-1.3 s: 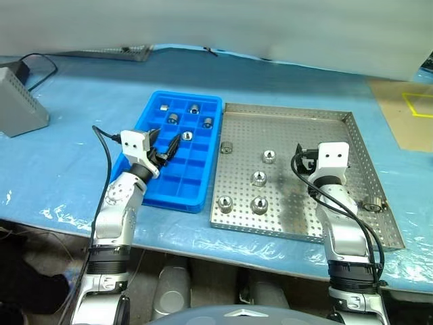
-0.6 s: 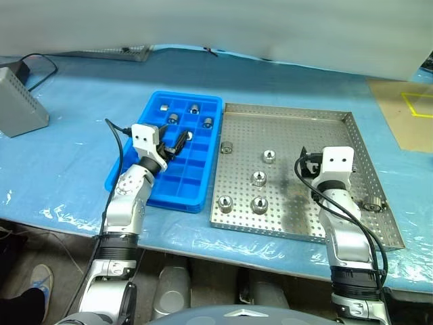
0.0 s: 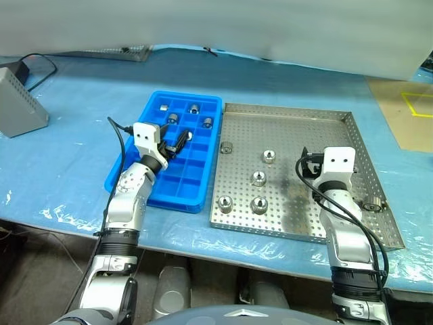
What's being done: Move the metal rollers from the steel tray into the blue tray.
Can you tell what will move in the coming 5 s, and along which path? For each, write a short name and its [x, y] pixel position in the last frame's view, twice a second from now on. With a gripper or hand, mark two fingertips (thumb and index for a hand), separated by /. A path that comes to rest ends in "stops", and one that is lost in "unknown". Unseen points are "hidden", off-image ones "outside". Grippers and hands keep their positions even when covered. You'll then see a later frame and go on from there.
metal roller: [227, 147] [225, 147] [223, 147] [222, 147] [221, 147] [219, 153] [213, 153] [207, 152] [212, 143] [196, 124] [158, 133]
metal roller: [258, 178] [257, 178] [256, 178] [255, 178] [254, 177] [252, 177] [247, 176] [242, 175] [244, 176] [245, 176] [262, 180]
metal roller: [259, 205] [258, 205] [257, 204] [256, 204] [255, 204] [254, 203] [249, 202] [244, 202] [246, 203] [247, 203] [262, 207]
metal roller: [225, 204] [223, 204] [222, 204] [222, 204] [221, 204] [219, 204] [215, 204] [211, 204] [213, 205] [213, 205] [227, 204]
left gripper: [169, 123]/[188, 129] [186, 115]/[201, 126] [202, 107]/[214, 122] [219, 105]/[227, 124] [225, 132]/[227, 147] [222, 146]/[221, 160] [215, 147]/[214, 159] [209, 147]/[207, 157] [215, 139]/[215, 147] [200, 117]/[200, 126] [160, 126]/[162, 134]
right gripper: [305, 147]/[340, 150] [307, 148]/[342, 152] [309, 148]/[345, 154] [311, 151]/[347, 158] [315, 162]/[352, 171] [315, 160]/[352, 169] [315, 162]/[351, 170] [314, 163]/[350, 172] [311, 163]/[347, 170] [286, 126]/[322, 126] [234, 134]/[256, 119]

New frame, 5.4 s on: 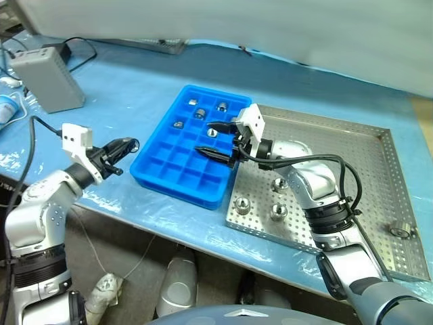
metal roller: [133, 145] [151, 142] [169, 139] [169, 150] hidden hidden [122, 167] [123, 168] [123, 168] hidden hidden
metal roller: [280, 185] [283, 187] [287, 189] [282, 186] [273, 182] [255, 178] [244, 175] [245, 174] [245, 173] [230, 152] [191, 134]
metal roller: [279, 212] [282, 214] [286, 215] [282, 213] [272, 209] [257, 204] [247, 201] [247, 201] [247, 201] [248, 202] [261, 207]
metal roller: [242, 205] [246, 206] [250, 207] [246, 206] [236, 204] [222, 203] [213, 203] [213, 203] [214, 204] [214, 204] [227, 204]
left gripper: [133, 139]/[136, 144] [151, 136]/[155, 141] [170, 133]/[173, 138] [164, 131]/[179, 135] [214, 112]/[225, 123] [242, 134]/[247, 151] [252, 158]/[254, 177] [248, 166]/[251, 184] [248, 166]/[251, 182] [233, 146]/[237, 160] [192, 128]/[201, 139]
right gripper: [194, 148]/[206, 125] [199, 148]/[212, 126] [204, 149]/[219, 128] [206, 149]/[223, 129] [246, 137]/[269, 122] [269, 150]/[299, 139] [278, 161]/[311, 153] [275, 161]/[307, 153] [273, 159]/[305, 151] [261, 159]/[287, 145] [229, 156]/[246, 137]

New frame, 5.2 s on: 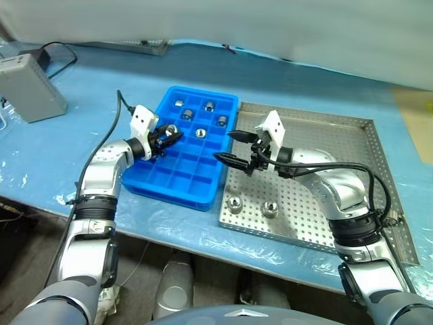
metal roller: hidden hidden hidden hidden [129, 162] [127, 165] [127, 166] [127, 166] [125, 168] hidden [161, 151]
metal roller: [171, 131] [180, 135] [184, 139] hidden [155, 149] [153, 151] [153, 151] [153, 152] [151, 152] hidden [187, 142]
metal roller: [270, 209] [274, 210] [275, 209] [269, 207] [256, 202] [249, 200] [250, 199] [250, 198] [248, 170] [203, 150] [172, 159]
metal roller: [235, 204] [238, 204] [239, 204] [233, 203] [221, 202] [215, 202] [215, 202] [216, 202] [215, 204] [225, 204] [238, 205]
left gripper: [170, 125]/[183, 133] [179, 130]/[191, 137] [185, 126]/[199, 134] [206, 131]/[217, 144] [242, 162]/[242, 180] [254, 180]/[248, 200] [254, 184]/[250, 203] [254, 188]/[252, 206] [253, 163]/[255, 179] [205, 144]/[213, 156] [171, 152]/[182, 163]
right gripper: [213, 154]/[227, 133] [214, 161]/[227, 140] [216, 163]/[230, 142] [229, 163]/[247, 145] [254, 170]/[279, 156] [264, 178]/[291, 166] [263, 185]/[289, 171] [262, 192]/[287, 177] [258, 188]/[281, 172] [232, 174]/[246, 152] [213, 172]/[222, 148]

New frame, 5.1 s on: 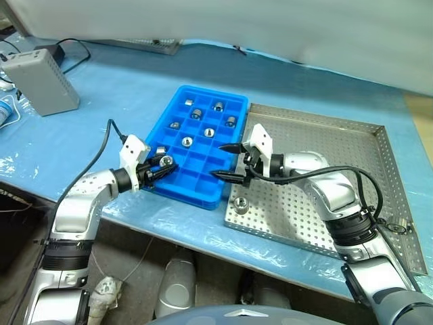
metal roller: [166, 162] [171, 171] [171, 174] [168, 176] [164, 177] [162, 178] [160, 179] stops
metal roller: [241, 205] [243, 204] [241, 204] [239, 203] [236, 203] [234, 203] [232, 202] [232, 201] [231, 201] [229, 200] [228, 191]
left gripper: [166, 154]/[177, 165] [169, 158]/[182, 172] [179, 156]/[190, 172] [194, 156]/[201, 174] [206, 150]/[210, 169] [216, 146]/[222, 167] [206, 155]/[212, 175] [203, 155]/[209, 175] stops
right gripper: [210, 173]/[219, 148] [211, 175]/[220, 151] [220, 187]/[229, 163] [230, 206]/[240, 181] [235, 214]/[243, 189] [230, 200]/[237, 183] [226, 198]/[232, 184] [228, 201]/[235, 182] [229, 205]/[238, 181] [229, 209]/[237, 183] [228, 200]/[234, 186]

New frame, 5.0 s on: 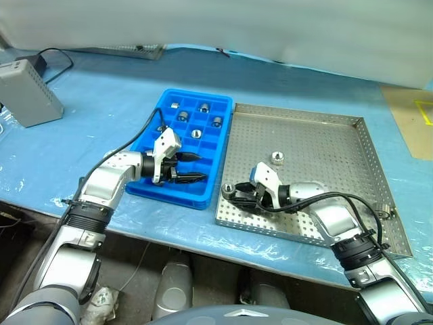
metal roller: hidden hidden hidden hidden hidden hidden hidden hidden [174, 110] hidden [244, 167]
metal roller: [228, 191] [227, 195] [227, 195] [226, 196] [225, 196] [226, 194] [233, 182] [228, 156] [219, 155] [207, 157] [209, 147]
left gripper: [202, 158]/[208, 177] [202, 157]/[207, 176] [202, 157]/[207, 176] [202, 159]/[207, 178] [201, 159]/[206, 178] [202, 158]/[207, 177] [203, 150]/[211, 170] [194, 145]/[202, 165] [179, 146]/[189, 165] stops
right gripper: [228, 200]/[234, 186] [238, 194]/[239, 189] [235, 199]/[239, 185] [231, 204]/[237, 181] [225, 207]/[232, 181] [219, 203]/[225, 180] [226, 191]/[233, 174] [221, 165]/[228, 148] [213, 164]/[219, 147] [202, 166]/[207, 150] [203, 155]/[210, 140]
human hand: outside outside outside outside outside outside [68, 145]/[75, 146] [143, 141]/[152, 140] [184, 113]/[194, 110] [242, 124]/[256, 124] outside

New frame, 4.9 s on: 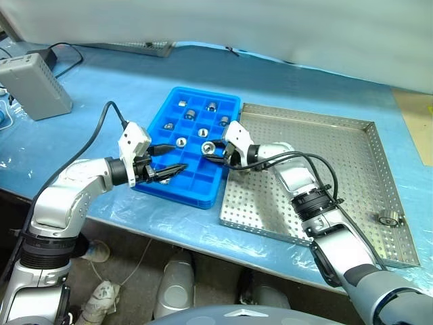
metal roller: [244, 167] [244, 167] [244, 167] [239, 165] [228, 164] [228, 164] [227, 164] [227, 165] [218, 158] [186, 149] [154, 139]
metal roller: [208, 148] [212, 142] [212, 151] hidden [194, 152] [194, 152] [193, 153] [193, 153] [197, 152] [206, 151] [215, 150]
left gripper: [177, 147]/[188, 165] [179, 150]/[191, 168] [183, 152]/[195, 169] [231, 132]/[242, 152] [236, 134]/[241, 152] [230, 148]/[232, 164] [228, 155]/[228, 169] [229, 157]/[230, 168] [220, 152]/[223, 161] [185, 143]/[192, 151] [151, 135]/[162, 142]
right gripper: [202, 156]/[209, 142] [206, 148]/[215, 135] [205, 148]/[217, 127] [247, 127]/[268, 111] [246, 137]/[269, 126] [244, 141]/[268, 129] [245, 144]/[269, 133] [244, 145]/[269, 134] [235, 147]/[256, 133] [214, 151]/[229, 131] [194, 155]/[202, 130]

